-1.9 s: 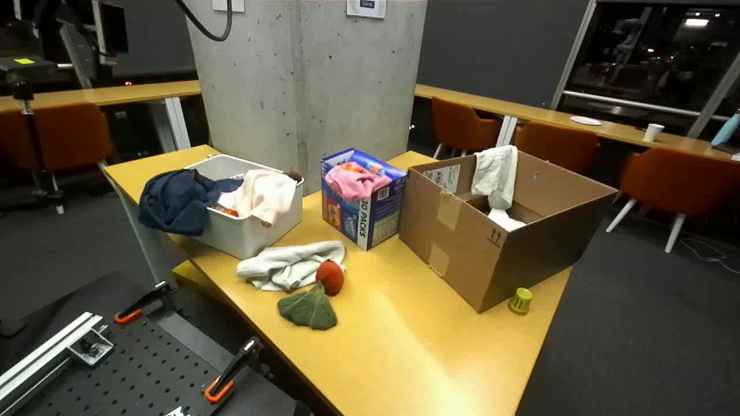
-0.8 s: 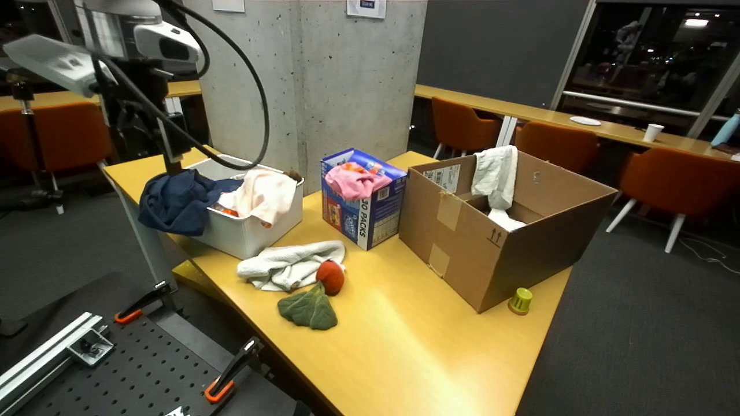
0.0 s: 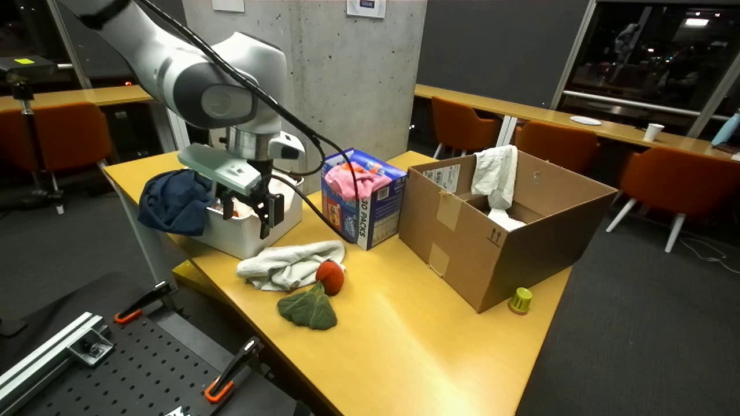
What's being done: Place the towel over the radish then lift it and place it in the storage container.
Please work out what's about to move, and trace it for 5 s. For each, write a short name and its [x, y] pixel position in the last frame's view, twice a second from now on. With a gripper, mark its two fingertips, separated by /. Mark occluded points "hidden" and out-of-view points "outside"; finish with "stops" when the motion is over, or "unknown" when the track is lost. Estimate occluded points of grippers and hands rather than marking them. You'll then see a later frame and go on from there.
light grey towel: [289, 265] [289, 265] [289, 265] [289, 265] [290, 263] [291, 258] [293, 250] [296, 252] [301, 271] [305, 295] [305, 301]
gripper: [264, 237]/[230, 220] [274, 263]/[244, 249] [287, 269]/[258, 259] [293, 272]/[267, 265] [281, 267]/[272, 265] [280, 256]/[277, 255] [287, 228]/[285, 228] [293, 231]/[290, 230] [308, 257]/[305, 256] [326, 267]/[305, 257] [318, 269]/[287, 254]

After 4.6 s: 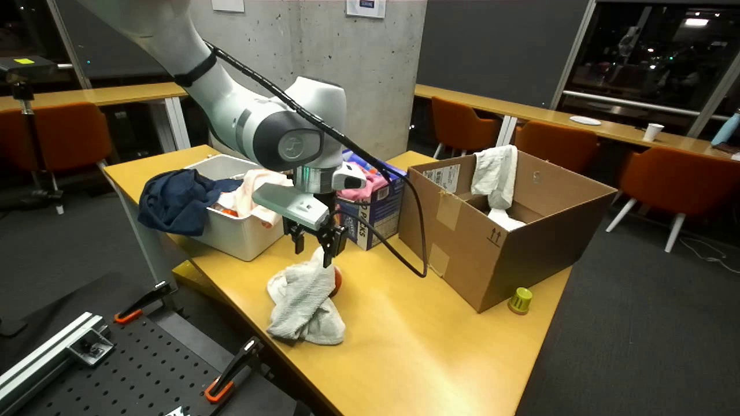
light grey towel: [305, 300] [305, 301] [305, 302] [305, 303] [305, 303] [305, 303] [307, 303] [310, 303] [331, 314] stops
gripper: [326, 265]/[302, 254] [316, 271]/[285, 256] [313, 279]/[283, 263] [322, 284]/[294, 267] [326, 286]/[299, 268] [325, 290]/[304, 276] [319, 285]/[313, 282] [336, 285]/[335, 284] [361, 299]/[359, 296] [374, 305]/[355, 290] [352, 287]/[323, 268]

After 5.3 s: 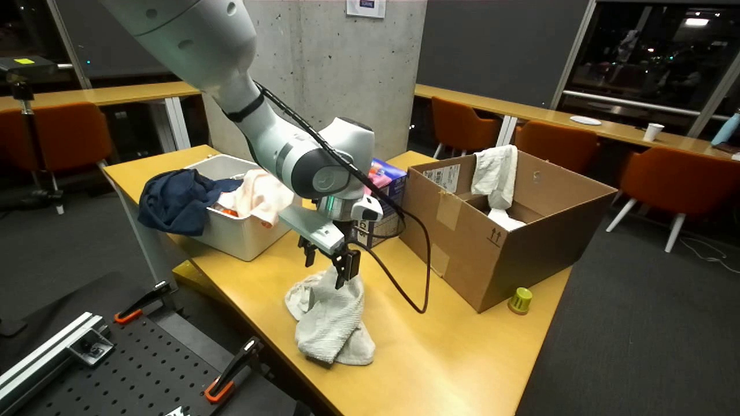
light grey towel: [330, 315] [330, 315] [330, 317] [331, 319] [332, 320] [335, 316] [341, 310] [352, 286] [311, 236] [264, 190] [240, 182]
gripper: [338, 287]/[310, 268] [340, 291]/[312, 272] [343, 306]/[317, 287] [353, 310]/[326, 291] [354, 314]/[329, 297] [352, 312]/[336, 301] [352, 303]/[346, 299] [364, 275]/[358, 271] [328, 220]/[321, 217] [277, 175]/[269, 173] [245, 163]/[237, 162]

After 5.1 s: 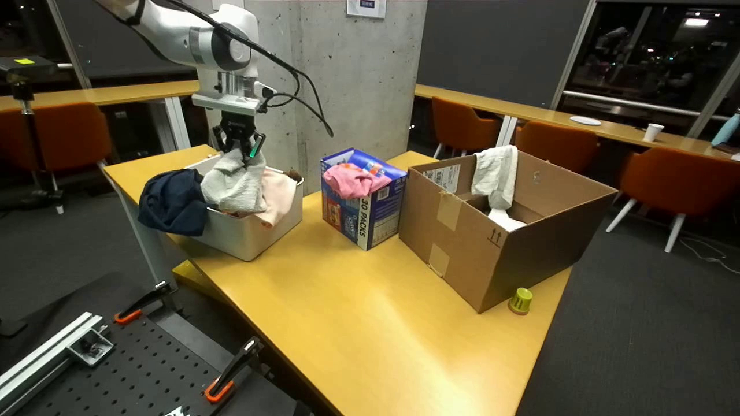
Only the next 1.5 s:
gripper: [243, 169]/[235, 168] [249, 185]/[240, 184] [258, 170]/[231, 168] [274, 148]/[241, 145]

